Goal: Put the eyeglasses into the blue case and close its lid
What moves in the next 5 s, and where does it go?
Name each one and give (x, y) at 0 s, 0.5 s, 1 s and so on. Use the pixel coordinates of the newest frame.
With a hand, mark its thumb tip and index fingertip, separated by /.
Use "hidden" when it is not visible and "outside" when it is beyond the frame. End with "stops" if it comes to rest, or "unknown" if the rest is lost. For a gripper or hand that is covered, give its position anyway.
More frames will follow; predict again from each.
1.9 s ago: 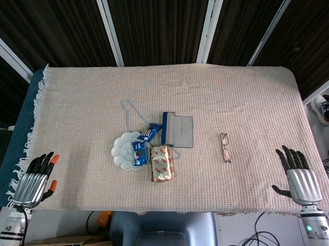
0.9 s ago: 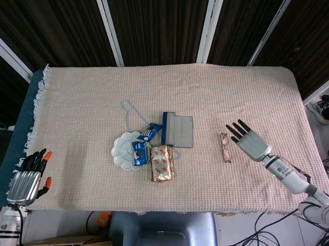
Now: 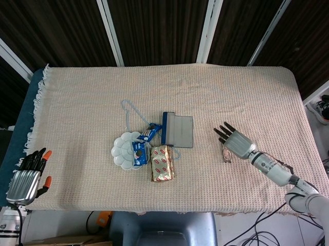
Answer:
thin-framed eyeglasses: (226, 148) (231, 153) (231, 155) (231, 155) (236, 159) (238, 158) (234, 152) (222, 136) (202, 128) (186, 128) (178, 131)
right robot hand: (219, 139)/(214, 129) (228, 142)/(224, 133) (224, 145)/(218, 134) (221, 150)/(213, 139) (226, 154)/(216, 142) (228, 153)/(218, 141) (226, 147)/(216, 135) (214, 132)/(204, 119) (193, 126)/(182, 113) (176, 127)/(165, 114) (168, 130)/(157, 118)

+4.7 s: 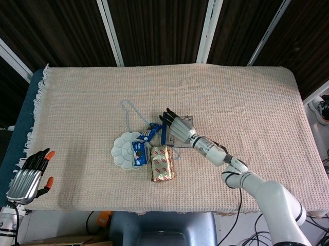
thin-framed eyeglasses: (180, 129) (176, 133) (176, 134) (176, 134) (176, 134) (176, 134) (176, 133) (174, 133) (172, 132) (169, 132) (168, 131)
right robot hand: (170, 129)/(159, 116) (167, 132)/(155, 119) (167, 130)/(157, 116) (179, 125)/(172, 113) (175, 127)/(167, 113) (171, 129)/(163, 114) (168, 128)/(157, 113) (165, 128)/(152, 112) (162, 128)/(149, 113) (159, 128)/(145, 115) (158, 128)/(144, 114)

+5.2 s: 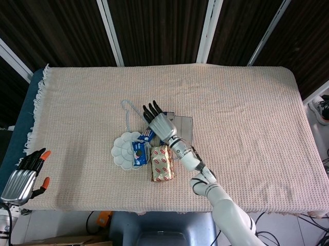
left robot hand: (48, 177)/(50, 151) (50, 178)/(53, 152) (53, 178)/(56, 152) (54, 177)/(57, 151) (54, 177)/(57, 151) (54, 177)/(57, 151) (54, 176)/(56, 150) (53, 175)/(55, 149) (51, 174)/(53, 149) stops
right robot hand: (158, 128)/(144, 113) (167, 129)/(158, 115) (180, 133)/(174, 121) (185, 135)/(178, 122) (183, 135)/(175, 123) (181, 136)/(174, 124) (180, 135)/(173, 123) (180, 134)/(172, 122) (180, 135)/(172, 122) (179, 134)/(170, 121) (177, 132)/(169, 118)

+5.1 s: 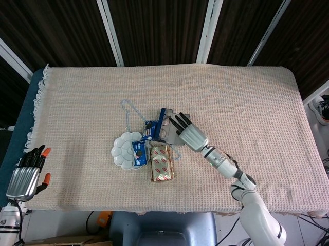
thin-framed eyeglasses: (164, 128) (164, 127) (164, 127) (168, 128) (181, 133) (197, 146) (200, 151) (198, 143) (196, 139) (196, 137) (196, 135)
blue glasses case with grey lining: (172, 127) (171, 127) (170, 127) (174, 128) (187, 133) (204, 147) (205, 151) (199, 143) (197, 139) (197, 137) (196, 135)
right robot hand: (177, 132)/(169, 118) (172, 130)/(165, 116) (170, 131)/(164, 118) (176, 131)/(170, 119) (189, 137)/(183, 125) (206, 153)/(199, 139) (204, 157)/(196, 143) (194, 148)/(186, 134) (190, 142)/(182, 129) (189, 139)/(180, 122) (188, 135)/(179, 124)

